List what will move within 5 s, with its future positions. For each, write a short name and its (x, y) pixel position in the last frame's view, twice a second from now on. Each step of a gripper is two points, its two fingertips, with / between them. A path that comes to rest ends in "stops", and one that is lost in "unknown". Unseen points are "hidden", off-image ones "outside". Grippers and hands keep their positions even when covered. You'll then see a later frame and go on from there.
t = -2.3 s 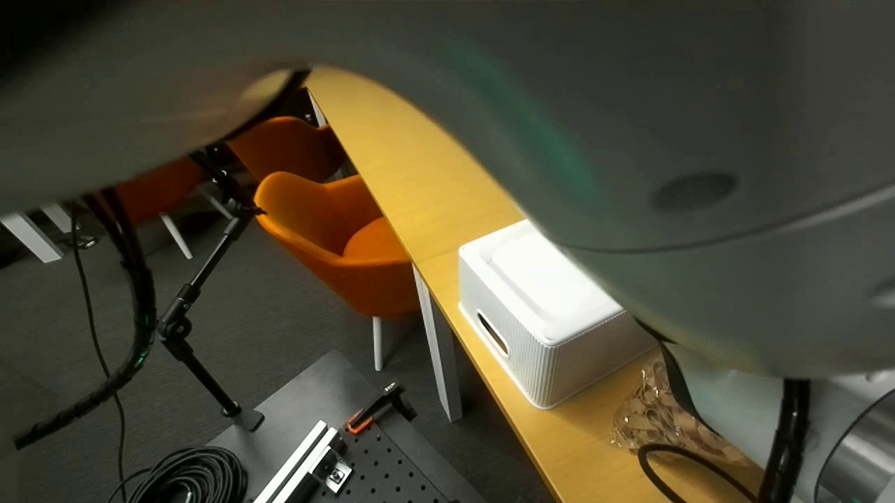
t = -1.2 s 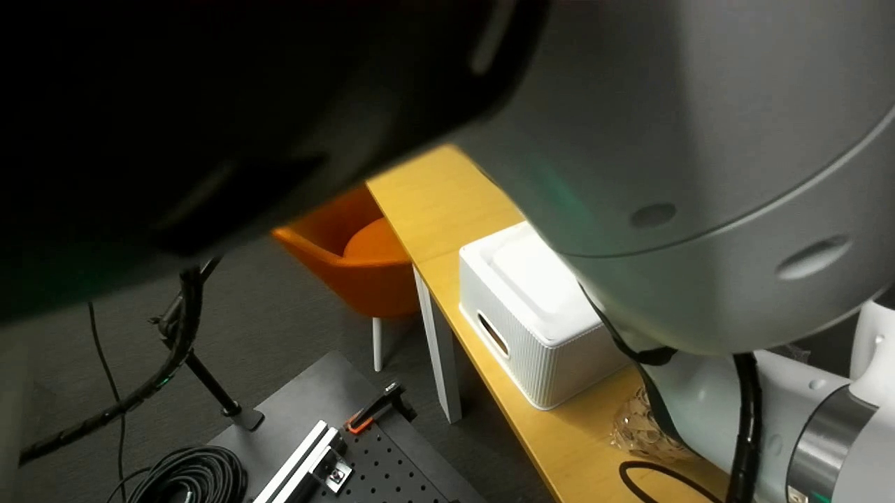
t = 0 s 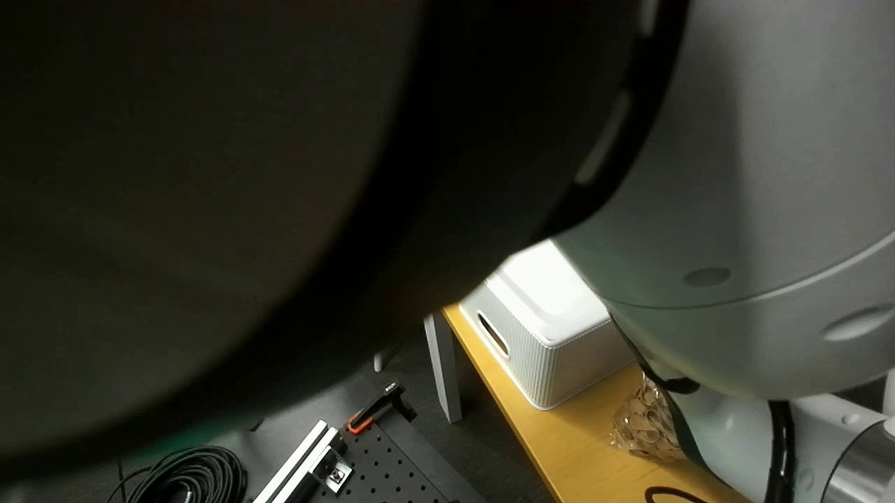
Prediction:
blue sponge: hidden hidden hidden hidden (889, 365) (834, 260) (755, 241) (672, 247) (627, 264) stops
robot gripper: outside outside outside outside (873, 328)/(885, 337) (785, 236)/(795, 244) (711, 221)/(719, 228) (643, 229)/(650, 235) (598, 247)/(608, 254) (605, 225)/(644, 243) (602, 222)/(651, 245)

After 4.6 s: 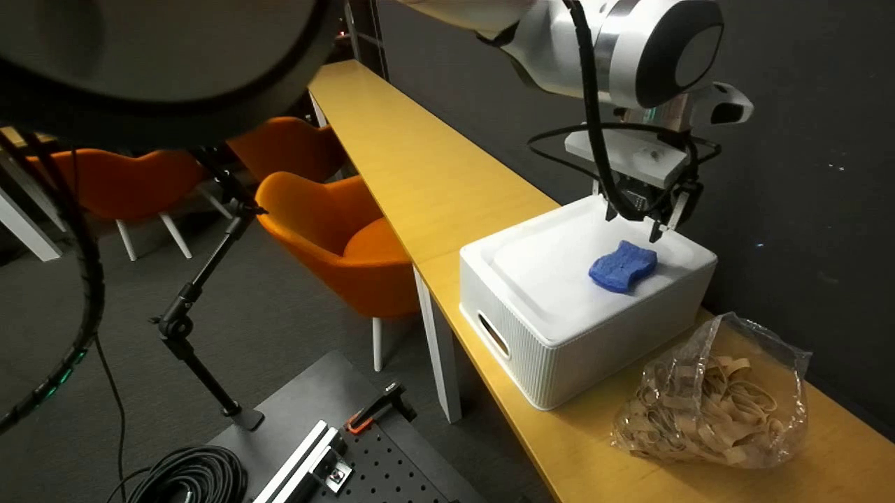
blue sponge: (622, 267) (622, 267) (622, 267) (622, 267) (621, 267) (619, 263) (616, 256) (600, 249) (581, 237) (584, 235) (595, 237)
robot gripper: (608, 219)/(653, 240) (601, 222)/(650, 247) (593, 225)/(647, 253) (595, 242)/(650, 272) (602, 252)/(646, 278) (606, 252)/(637, 269) (608, 247)/(625, 258) (595, 243)/(609, 251) (577, 230)/(590, 239) (580, 228)/(593, 236) (592, 230)/(605, 238)

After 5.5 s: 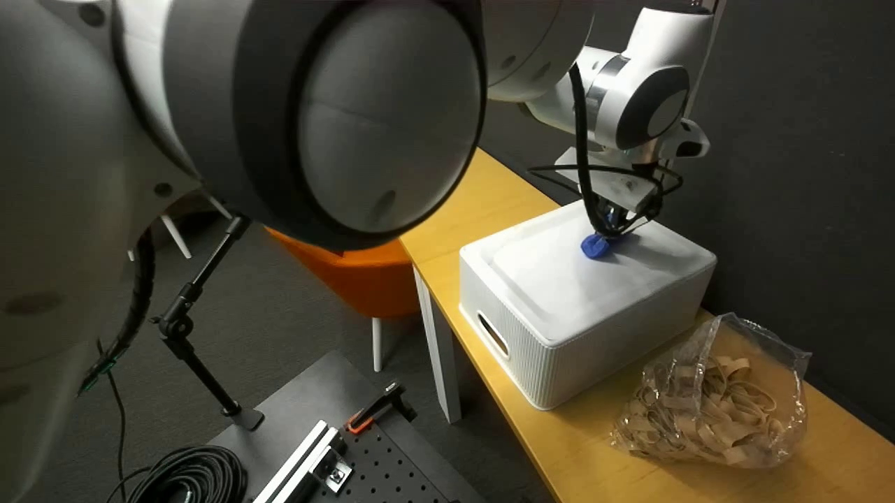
blue sponge: (606, 239) (595, 253) (584, 266) (560, 268) (510, 246) (525, 263) (586, 290) (617, 279) (618, 252) (599, 236) (594, 247)
robot gripper: (603, 232)/(615, 240) (590, 246)/(603, 255) (578, 260)/(590, 270) (553, 262)/(565, 272) (503, 240)/(515, 249) (518, 256)/(530, 266) (578, 283)/(591, 294) (610, 273)/(623, 283) (613, 246)/(626, 256) (595, 230)/(607, 240) (587, 241)/(599, 251)

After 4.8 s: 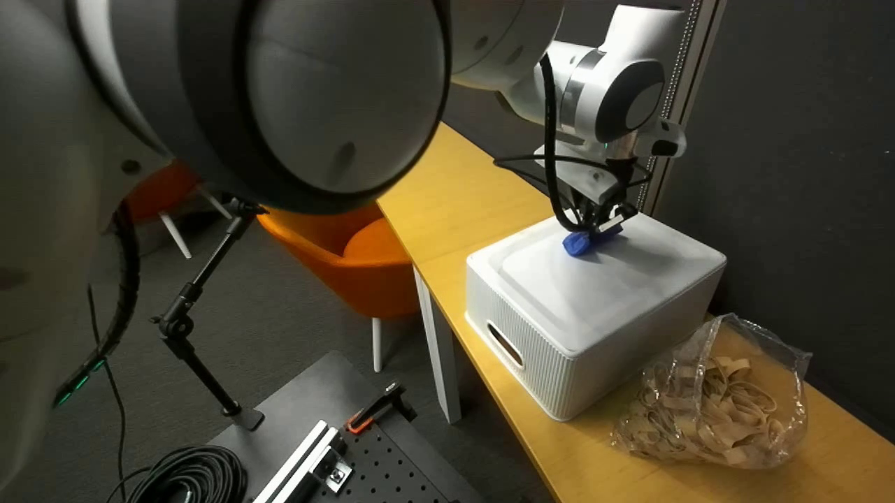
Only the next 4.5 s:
blue sponge: (592, 238) (591, 257) (559, 254) (512, 223) (495, 227) (493, 229) (486, 250) (484, 257) stops
robot gripper: (586, 231)/(597, 240) (583, 251)/(594, 261) (552, 247)/(564, 257) (505, 217)/(515, 226) (490, 223)/(501, 230) (485, 224)/(502, 232) (469, 193)/(502, 204) (491, 156)/(533, 170) (555, 143)/(603, 161) (562, 147)/(611, 167)

